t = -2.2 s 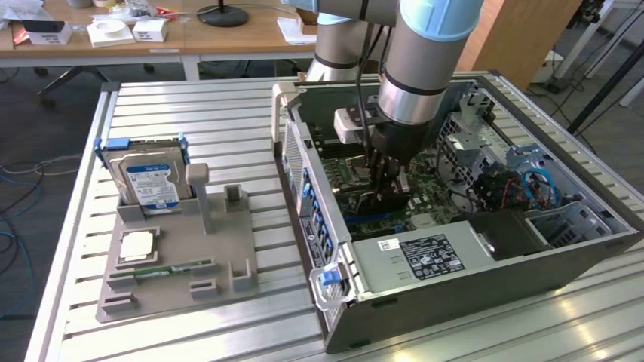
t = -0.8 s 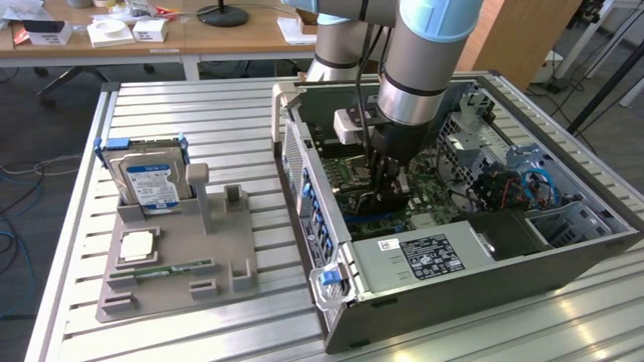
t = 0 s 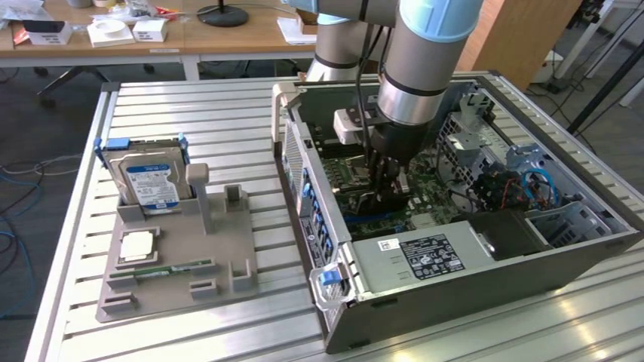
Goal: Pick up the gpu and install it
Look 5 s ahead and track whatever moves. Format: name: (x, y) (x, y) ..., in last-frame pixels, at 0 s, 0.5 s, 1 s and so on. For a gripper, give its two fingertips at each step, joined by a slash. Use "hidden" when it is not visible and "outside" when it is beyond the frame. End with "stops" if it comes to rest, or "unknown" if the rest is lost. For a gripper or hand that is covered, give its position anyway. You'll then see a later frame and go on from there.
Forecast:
gripper: (372, 196)/(376, 204) (372, 194)/(376, 205) (372, 193)/(377, 204) (373, 189)/(378, 200) (375, 184)/(380, 195) (378, 178)/(383, 189) (381, 171)/(386, 182) (383, 165)/(389, 176) (384, 162)/(390, 173) (386, 159)/(391, 170) (386, 157)/(392, 168)

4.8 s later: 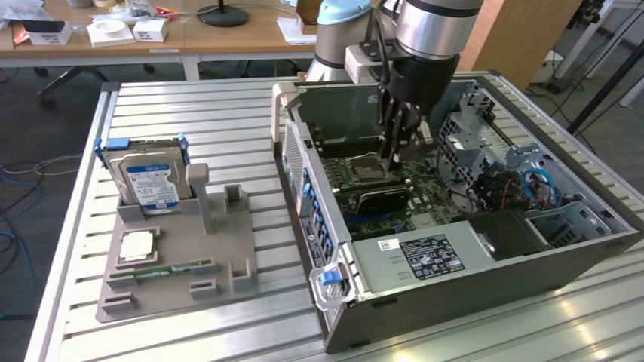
gripper: (386, 157)/(392, 168) (387, 155)/(393, 166) (388, 151)/(394, 162) (390, 147)/(396, 158) (390, 146)/(396, 157) (390, 146)/(396, 157) (390, 146)/(396, 157) (390, 146)/(396, 157) (392, 149)/(394, 154) stops

